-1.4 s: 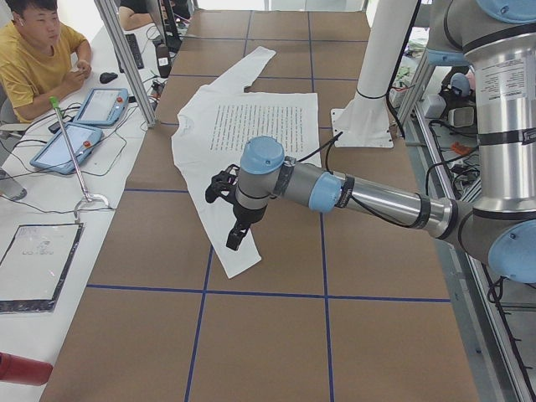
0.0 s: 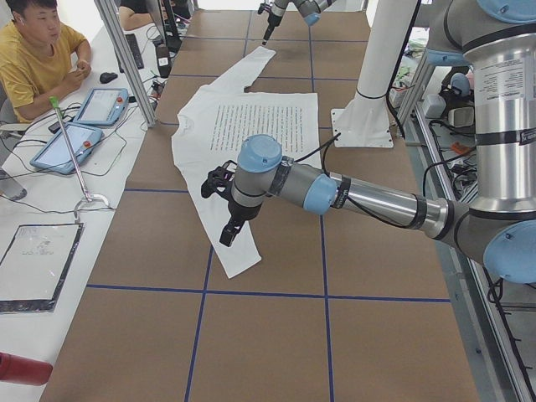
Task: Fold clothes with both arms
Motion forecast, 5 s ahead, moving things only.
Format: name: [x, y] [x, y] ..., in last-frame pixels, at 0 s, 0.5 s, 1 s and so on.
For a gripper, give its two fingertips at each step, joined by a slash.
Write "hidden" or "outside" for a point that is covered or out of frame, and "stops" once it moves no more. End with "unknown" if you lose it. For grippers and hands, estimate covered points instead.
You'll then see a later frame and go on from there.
robot's right gripper: [265, 47]/[268, 41] [267, 52]/[270, 47] [270, 53]/[273, 48] [271, 55]/[274, 50] [270, 52]/[270, 52] [250, 41]/[250, 41] [219, 40]/[219, 40] [214, 68]/[214, 68] [220, 105]/[220, 104] [232, 126]/[232, 126] [235, 134]/[237, 129]

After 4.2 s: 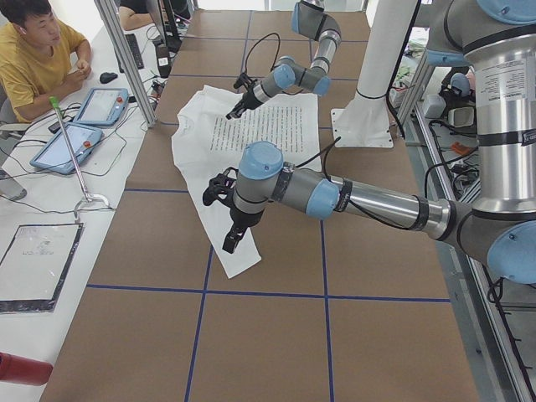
robot's left gripper: [230, 249]/[246, 225] [233, 252]/[248, 227] [232, 252]/[247, 227] [212, 231]/[231, 209] [196, 206]/[217, 187] [216, 209]/[233, 190] [231, 245]/[240, 224] [243, 256]/[248, 238] [251, 259]/[257, 242] [253, 262]/[258, 248] [254, 261]/[258, 252]
robot's right gripper: [226, 116]/[226, 116] [234, 130]/[234, 129] [235, 135]/[240, 127] [216, 115]/[226, 104] [217, 64]/[222, 54] [236, 22]/[235, 14] [248, 11]/[247, 4] stops

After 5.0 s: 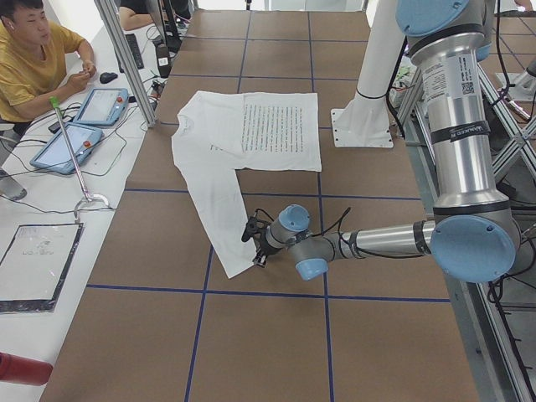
white long-sleeve printed shirt: [235, 150] [235, 150] [235, 150] [236, 147] [237, 144] [240, 138] [243, 132] stops
robot's left gripper: [255, 261]/[258, 252] [255, 260]/[258, 254] [256, 254]/[256, 254] [243, 217]/[243, 217] [216, 167]/[216, 167] [206, 109]/[206, 109] [219, 85]/[219, 85] [248, 91]/[248, 91] [257, 97]/[258, 92] [244, 104]/[251, 90] [223, 114]/[235, 102]
robot's right gripper: [249, 11]/[248, 4] [249, 11]/[248, 4] [249, 11]/[248, 4] [248, 11]/[247, 4] [248, 11]/[247, 4] [248, 11]/[247, 4] [248, 11]/[248, 4] [249, 12]/[248, 4] [249, 12]/[248, 4] [245, 16]/[244, 8] [239, 45]/[240, 35]

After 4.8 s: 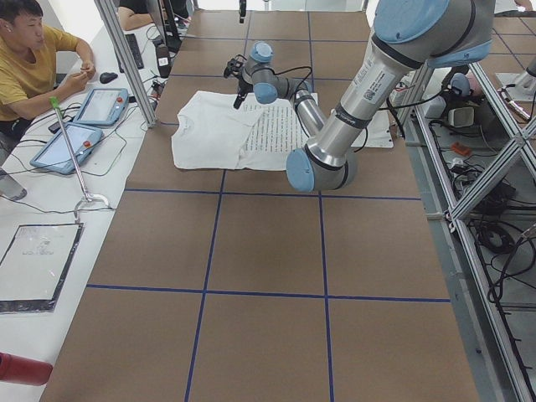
robot's left gripper: [234, 110]/[243, 96] [215, 122]/[230, 111] [213, 134]/[231, 124] [213, 134]/[231, 123] [213, 134]/[231, 123] [214, 135]/[231, 123] [214, 135]/[231, 124] [214, 135]/[231, 124] [215, 134]/[232, 123] [215, 134]/[232, 122] [224, 136]/[238, 122]
robot's right gripper: [241, 28]/[241, 19] [237, 66]/[239, 54] [232, 98]/[235, 84] [241, 118]/[243, 103] [245, 125]/[247, 111] [248, 127]/[249, 114] [250, 124]/[250, 116] [245, 115]/[245, 114] [238, 99]/[238, 98] [240, 96]/[240, 86] [253, 78]/[253, 65]

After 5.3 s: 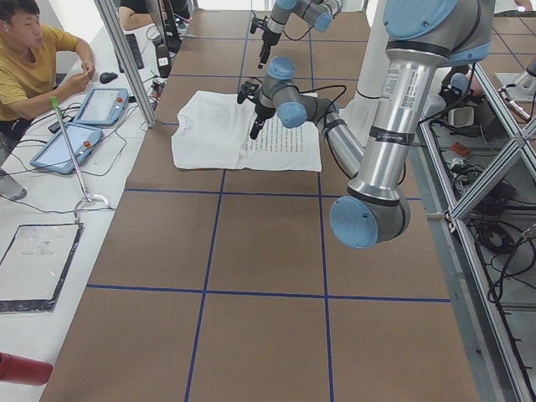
robot's left gripper: [251, 138]/[260, 122] [287, 148]/[290, 131] [308, 160]/[308, 144] [310, 169]/[310, 157] [315, 170]/[315, 159] [316, 169]/[316, 162] [317, 171]/[317, 164] [319, 168]/[319, 167] [318, 160]/[318, 159] [314, 150]/[314, 149] [310, 148]/[310, 148]
robot's right gripper: [259, 69]/[261, 59] [275, 74]/[277, 66] [287, 78]/[289, 69] [289, 78]/[290, 70] [289, 78]/[291, 70] [289, 78]/[291, 70] [289, 78]/[291, 70] [289, 78]/[291, 70] [291, 80]/[294, 72] [301, 87]/[304, 79] [309, 93]/[311, 87]

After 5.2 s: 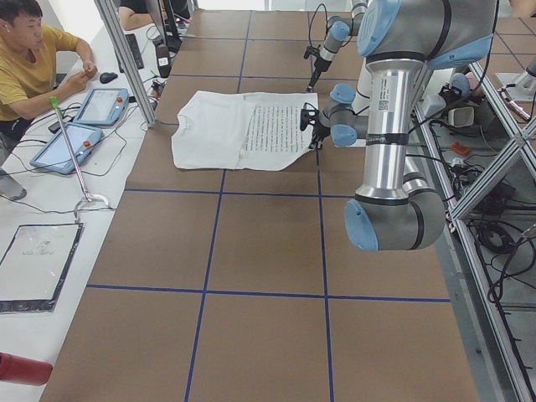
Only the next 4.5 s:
white long-sleeve printed shirt: [244, 131] [244, 131] [244, 130] [244, 130] [252, 127] [261, 125] [259, 126] [251, 129] [246, 131] [245, 131]
robot's left gripper: [309, 148]/[309, 147] [307, 147]/[308, 147] [307, 147]/[308, 146] [308, 145]/[308, 145] [321, 122]/[321, 121] [326, 104]/[326, 104] [278, 108]/[278, 107] [234, 118]/[234, 118] [212, 140]/[213, 140] [209, 158]/[210, 156]
robot's right gripper: [310, 95]/[312, 89] [312, 97]/[314, 92] [314, 97]/[315, 94] [315, 94]/[315, 93] [323, 66]/[323, 65] [325, 47]/[325, 47] [296, 46]/[296, 46] [260, 50]/[261, 50] [238, 67]/[238, 67] [230, 80]/[231, 78]

